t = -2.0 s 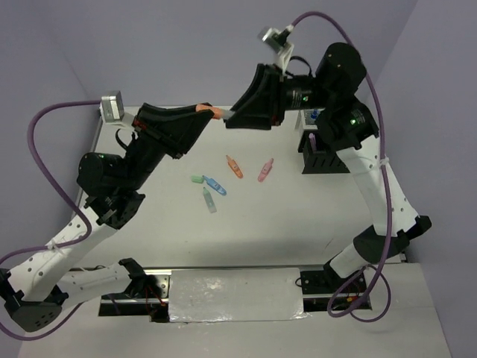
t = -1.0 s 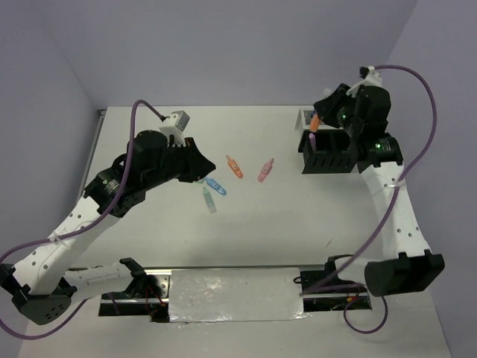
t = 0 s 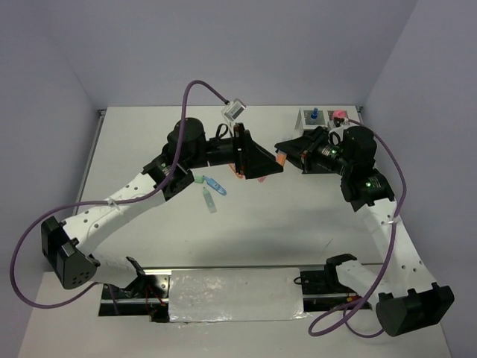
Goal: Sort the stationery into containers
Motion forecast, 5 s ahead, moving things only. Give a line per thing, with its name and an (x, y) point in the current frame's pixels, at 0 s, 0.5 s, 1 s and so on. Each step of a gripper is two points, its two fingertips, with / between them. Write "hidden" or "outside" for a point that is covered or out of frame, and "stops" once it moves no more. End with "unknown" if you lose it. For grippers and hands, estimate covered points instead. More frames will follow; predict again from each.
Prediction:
orange highlighter with clear end: (284, 152) (291, 143) (299, 134) (282, 145) (259, 160) (252, 162) (253, 161) (254, 163) (253, 163) (264, 157) hidden
robot's left gripper: (275, 157)/(282, 166) (280, 159)/(289, 163) (290, 154)/(293, 154) (287, 146)/(290, 146) (255, 169)/(259, 166) (249, 170)/(252, 164) (251, 170)/(253, 164) (252, 168)/(254, 161) (251, 166)/(253, 159) (243, 158)/(255, 134) (185, 167)/(205, 154)
robot's right gripper: (277, 145)/(278, 148) (288, 129)/(288, 131) (291, 126)/(291, 128) (292, 126)/(295, 133) (274, 162)/(292, 142) (260, 188)/(276, 158) (249, 177)/(263, 149) (245, 167)/(252, 154) (247, 164)/(251, 157) (250, 163)/(254, 157) (313, 136)/(318, 136)

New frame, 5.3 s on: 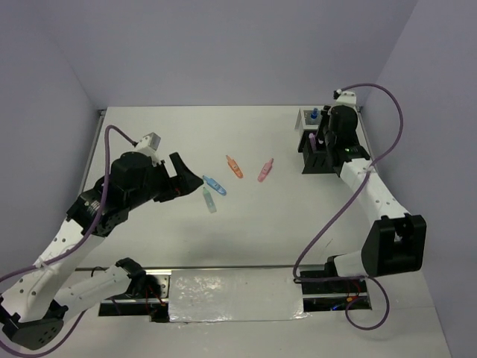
robot's left gripper: (179, 186)/(202, 180) (176, 182)/(198, 180) (179, 185)/(202, 183) (173, 195)/(196, 184) (171, 198)/(194, 185) (179, 181)/(198, 172) (186, 172)/(206, 172) (191, 170)/(206, 184) (191, 168)/(202, 182) (194, 175)/(204, 188) (194, 173)/(204, 186)
robot's right gripper: (322, 124)/(328, 125) (326, 120)/(331, 121) (320, 124)/(335, 129) (265, 140)/(290, 139) (256, 186)/(280, 186) (246, 185)/(268, 183) (254, 201)/(276, 197) (258, 216)/(277, 211) (261, 225)/(280, 219) stops

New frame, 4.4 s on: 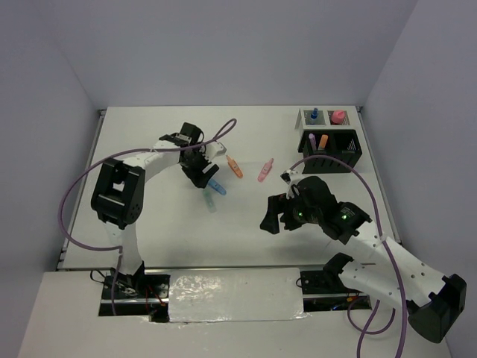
small green cap: hidden hidden hidden (190, 181) (186, 192) (168, 196) (147, 200) (138, 215) (135, 219) (134, 218) (139, 218)
robot's left gripper: (194, 172)/(204, 186) (194, 174)/(204, 187) (194, 174)/(200, 181) (194, 177)/(198, 180) (186, 188)/(192, 190) (165, 191)/(173, 190) (143, 190)/(151, 187) (134, 206)/(142, 203) (131, 210)/(139, 206) (129, 211)/(137, 207) (132, 212)/(140, 208)
robot's right gripper: (261, 226)/(280, 220) (260, 226)/(279, 220) (260, 226)/(279, 220) (258, 224)/(276, 218) (247, 219)/(266, 212) (222, 223)/(243, 213) (202, 217)/(225, 208) (194, 211)/(219, 203) (190, 209)/(215, 201) (182, 223)/(206, 215) (193, 213)/(213, 207)

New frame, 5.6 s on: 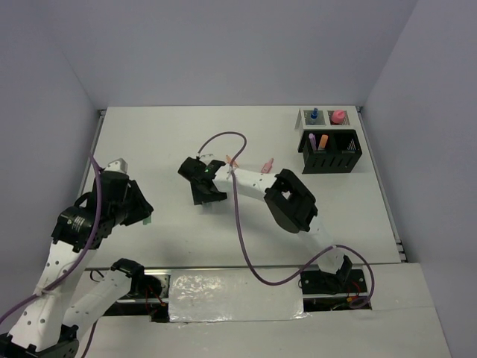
small green cap: (147, 219) (159, 198) (170, 178) (174, 158) (172, 149) (170, 144) (169, 141) (170, 140) (169, 136) (168, 139) (165, 149)
green highlighter: (208, 200) (204, 198) (199, 196) (197, 188) (192, 176) (189, 172) (188, 171) (183, 169) (186, 173) (192, 175) (202, 177)
robot's left gripper: (144, 210)/(151, 207) (143, 205)/(151, 202) (168, 168)/(173, 167) (175, 136)/(175, 139) (170, 133)/(170, 135) (169, 129)/(169, 130) (167, 127)/(167, 128) (167, 128)/(167, 129) (165, 123)/(166, 124) (164, 126)/(164, 127) (164, 137)/(166, 136)
robot's right gripper: (203, 203)/(219, 199) (206, 203)/(212, 202) (196, 201)/(199, 198) (201, 195)/(201, 191) (191, 178)/(190, 173) (187, 175)/(187, 170) (187, 174)/(187, 170) (181, 171)/(181, 167) (183, 177)/(184, 173) (189, 176)/(190, 172) (199, 179)/(199, 174)

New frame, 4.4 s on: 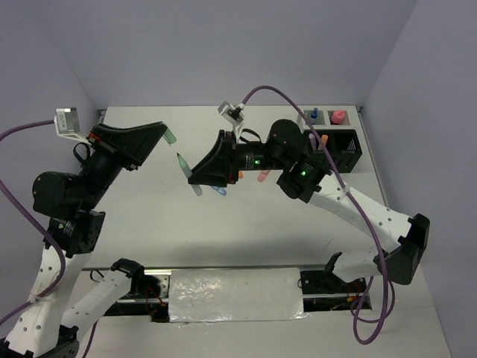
small green cap: (168, 136) (166, 146) (166, 156) (164, 160) (161, 165) (162, 164) (163, 163) (162, 159) (163, 154) (171, 145) (176, 141)
green highlighter: (189, 175) (199, 176) (206, 177) (207, 177) (207, 178) (206, 178) (205, 177) (204, 174) (204, 172) (201, 175) (198, 173)
robot's left gripper: (165, 122)/(165, 123) (167, 132)/(168, 133) (162, 143)/(165, 142) (158, 150)/(161, 149) (156, 153)/(160, 152) (158, 153)/(161, 151) (160, 152)/(164, 150) (160, 152)/(164, 150) (157, 140)/(161, 139) (167, 134)/(169, 134) (174, 124)/(175, 125)
robot's right gripper: (188, 178)/(188, 173) (193, 175)/(193, 171) (205, 180)/(206, 177) (206, 182)/(206, 178) (205, 181)/(206, 178) (204, 181)/(205, 178) (204, 182)/(205, 179) (203, 181)/(204, 178) (202, 174)/(204, 171) (205, 175)/(205, 172) (196, 177)/(196, 174)

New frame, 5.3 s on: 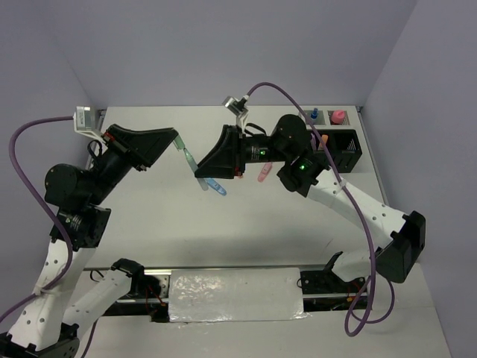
small green cap: (178, 142) (175, 145) (173, 148) (174, 144) (175, 141) (174, 137) (171, 133) (168, 128) (168, 117) (170, 117) (172, 119)
green highlighter: (195, 169) (194, 168) (192, 164) (192, 164) (191, 164) (190, 161) (187, 154) (184, 146) stops
robot's left gripper: (175, 129)/(176, 129) (173, 131)/(174, 132) (171, 135)/(171, 135) (168, 125)/(169, 125) (170, 123)/(171, 124) (174, 125)/(174, 125) (171, 121)/(171, 121) (168, 117)/(169, 117) (186, 122)/(188, 123) (188, 122)/(189, 125) (190, 121)/(192, 127)
robot's right gripper: (194, 172)/(194, 169) (192, 172)/(192, 169) (192, 168)/(190, 165) (193, 171)/(193, 168) (193, 170)/(192, 167) (188, 163)/(187, 160) (185, 152)/(183, 148) (182, 149)/(180, 145) (181, 144)/(180, 140) (180, 146)/(179, 140) (175, 150)/(174, 146)

